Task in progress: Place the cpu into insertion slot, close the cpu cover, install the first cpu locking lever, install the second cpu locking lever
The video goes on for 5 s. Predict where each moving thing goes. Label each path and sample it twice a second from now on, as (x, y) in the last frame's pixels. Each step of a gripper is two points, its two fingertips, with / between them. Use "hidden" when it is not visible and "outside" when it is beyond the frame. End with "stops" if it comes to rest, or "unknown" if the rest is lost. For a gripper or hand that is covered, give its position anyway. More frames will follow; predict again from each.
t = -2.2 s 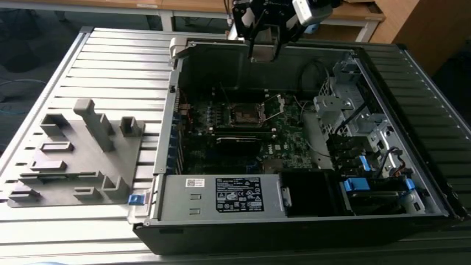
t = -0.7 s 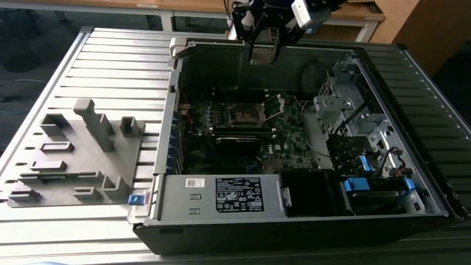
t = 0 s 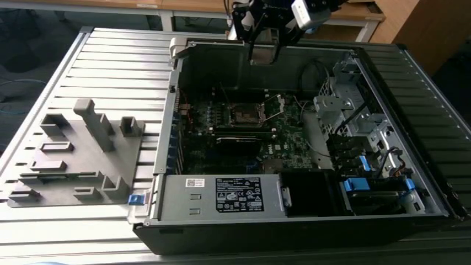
silver square cpu: (262, 56) (262, 56) (262, 57) (262, 57) (261, 59) (260, 62) (260, 64) (259, 66) (258, 69) (257, 72) (255, 74)
gripper: (271, 61)/(251, 60) (271, 61)/(251, 61) (271, 62)/(251, 61) (271, 62)/(251, 61) (271, 64)/(251, 63) (270, 65)/(250, 64) (270, 67)/(250, 66) (269, 70)/(249, 69) (268, 72)/(248, 72) (266, 74)/(247, 74) (266, 76)/(246, 76)

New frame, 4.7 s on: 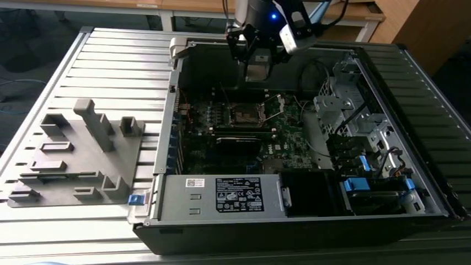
silver square cpu: (256, 73) (255, 75) (254, 78) (253, 80) (252, 82) (251, 83) (251, 85) stops
gripper: (266, 76)/(247, 75) (265, 77)/(246, 77) (264, 80)/(245, 79) (263, 83)/(244, 82) (262, 84)/(244, 84) (262, 84)/(243, 84) (261, 87)/(242, 87) stops

